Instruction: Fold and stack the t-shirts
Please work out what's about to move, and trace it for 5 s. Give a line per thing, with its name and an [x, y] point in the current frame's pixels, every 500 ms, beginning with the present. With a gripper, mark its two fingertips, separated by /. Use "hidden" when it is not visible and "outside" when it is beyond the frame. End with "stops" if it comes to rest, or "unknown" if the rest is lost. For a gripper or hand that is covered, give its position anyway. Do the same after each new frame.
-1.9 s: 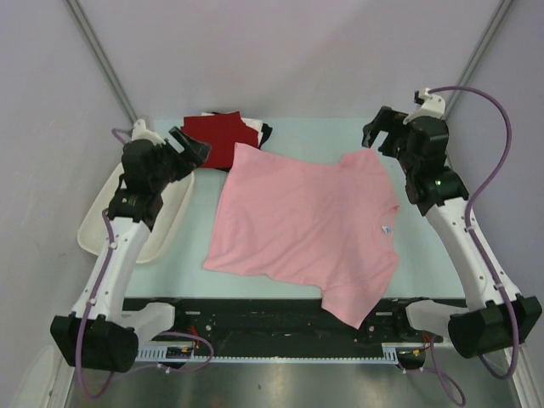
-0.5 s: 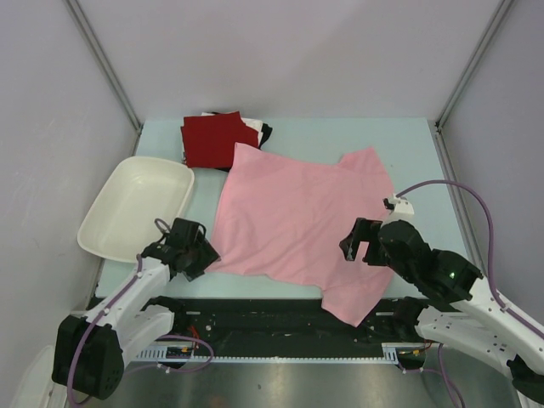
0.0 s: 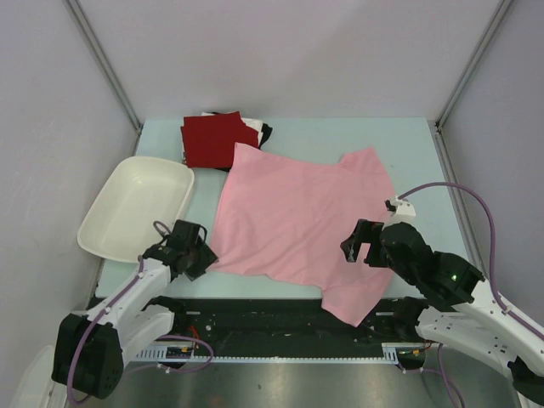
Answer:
robot's left gripper: [204, 270]/[216, 260] [213, 259]/[213, 259] [213, 259]/[213, 259] [217, 256]/[217, 256] [219, 253]/[219, 253] stops
robot's right gripper: [342, 244]/[372, 246] [342, 255]/[372, 258] [340, 297]/[368, 299] [340, 323]/[369, 323] [337, 327]/[365, 327] [337, 329]/[364, 328] [338, 326]/[365, 322] [334, 323]/[361, 317] [336, 327]/[362, 323] [342, 327]/[367, 325] [352, 326]/[366, 325]

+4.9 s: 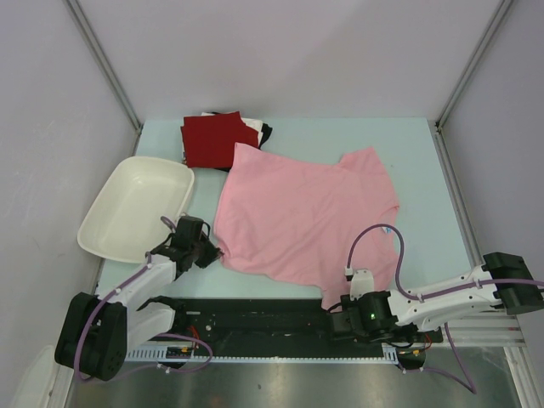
pink t-shirt: [309, 227] [309, 227] [309, 227] [309, 226] [310, 221] [309, 209] stops
robot's left gripper: [220, 253]/[220, 253] [220, 253]/[220, 253] [220, 253]/[220, 253] [221, 252]/[221, 252] [217, 236]/[217, 236] [208, 222]/[208, 222] [211, 211]/[211, 211] [216, 189]/[216, 189] [221, 184]/[221, 184] [225, 183]/[225, 183] [233, 179]/[233, 179]
robot's right gripper: [351, 327]/[366, 325] [353, 327]/[366, 325] [348, 327]/[359, 326] [351, 326]/[351, 326] [349, 291]/[349, 291] [374, 256]/[374, 256] [384, 251]/[384, 251] [387, 249]/[387, 249] [394, 242]/[394, 242] [389, 236]/[389, 236] [384, 224]/[384, 224]

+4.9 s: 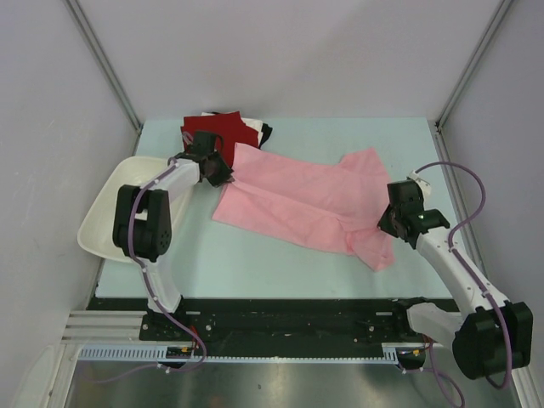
robot's left gripper: [232, 179]/[232, 179] [233, 181]/[233, 181] [232, 181]/[232, 181] [229, 182]/[229, 182] [217, 204]/[218, 203] [215, 192]/[219, 189] [222, 176]/[225, 174] [217, 191]/[224, 185] [219, 221]/[240, 206] [231, 223]/[250, 209] [233, 217]/[252, 202]
robot's right gripper: [385, 225]/[385, 225] [369, 209]/[369, 209] [363, 199]/[363, 199] [357, 195]/[366, 199] [345, 179]/[374, 187] [356, 203]/[386, 211] [362, 189]/[388, 200] [364, 141]/[390, 153] [334, 207]/[365, 212] [329, 231]/[358, 236] [326, 207]/[351, 216]

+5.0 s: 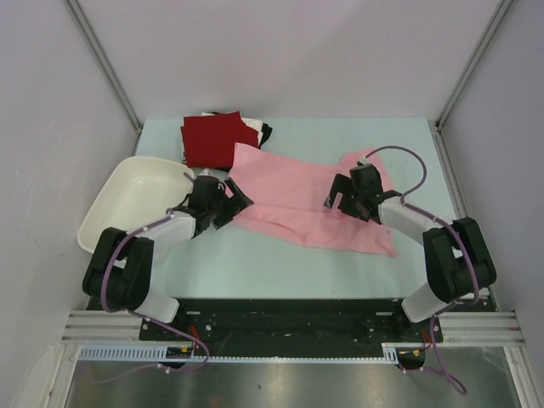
pink t-shirt: [309, 202] [309, 202] [309, 202] [309, 202] [309, 202] [309, 202] [309, 203] [308, 204] [304, 210] [300, 220] [303, 226]
robot's left gripper: [233, 217]/[252, 202] [230, 221]/[249, 207] [223, 249]/[235, 238] [232, 232]/[238, 223] [234, 222]/[234, 222] [233, 225]/[233, 225] [233, 226]/[233, 226] [233, 229]/[233, 229] [227, 246]/[227, 246] [223, 265]/[223, 265] [218, 272]/[230, 250]
robot's right gripper: [326, 203]/[350, 212] [341, 164]/[366, 175] [343, 193]/[371, 202] [347, 211]/[377, 218] [348, 222]/[377, 230] [350, 251]/[372, 267] [358, 250]/[373, 267] [367, 241]/[378, 258] [375, 250]/[375, 250] [377, 263]/[377, 263] [360, 241]/[386, 258]

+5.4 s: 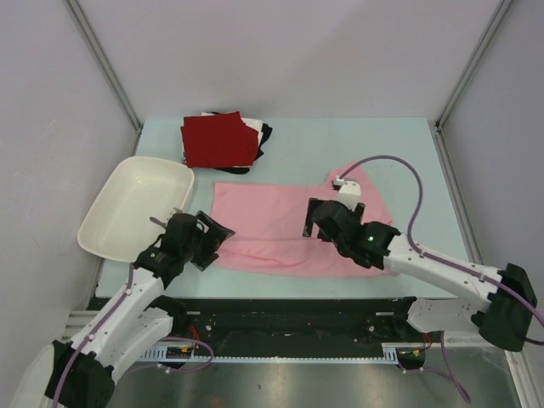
robot's left gripper: [217, 254]/[232, 233] [213, 256]/[229, 235] [212, 259]/[226, 238] [211, 260]/[225, 240] [211, 260]/[225, 240] [211, 260]/[225, 240] [209, 263]/[223, 243] [217, 239]/[233, 220] [222, 240]/[238, 222] stops
robot's right gripper: [308, 221]/[339, 224] [245, 257]/[268, 248] [224, 278]/[244, 269] [223, 271]/[243, 262] [226, 263]/[246, 253] [230, 242]/[252, 229] [265, 176]/[297, 169] [351, 197]/[380, 205] [355, 212]/[379, 219] [356, 213]/[368, 217] [362, 215]/[362, 215]

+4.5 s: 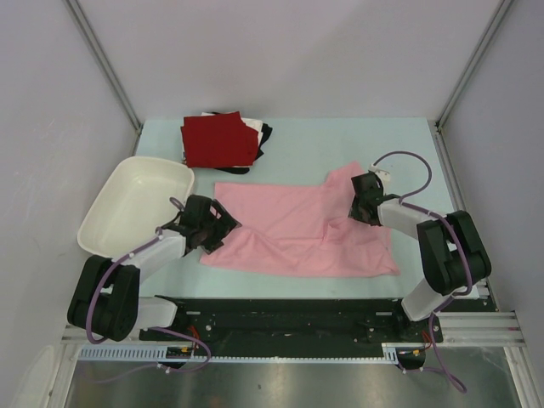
robot's left gripper: [222, 242]/[239, 224] [222, 242]/[238, 224] [222, 242]/[238, 225] [220, 246]/[236, 228] [214, 230]/[229, 214] [217, 233]/[223, 228] [212, 234]/[227, 222] [219, 231]/[219, 231] [218, 231]/[218, 231] [211, 229]/[211, 229] [198, 238]/[217, 222]
robot's right gripper: [356, 214]/[367, 217] [363, 215]/[363, 215] [379, 208]/[379, 208] [365, 199]/[392, 211] [307, 225]/[336, 225] [291, 249]/[319, 243] [303, 252]/[331, 249] [302, 257]/[329, 254] stops

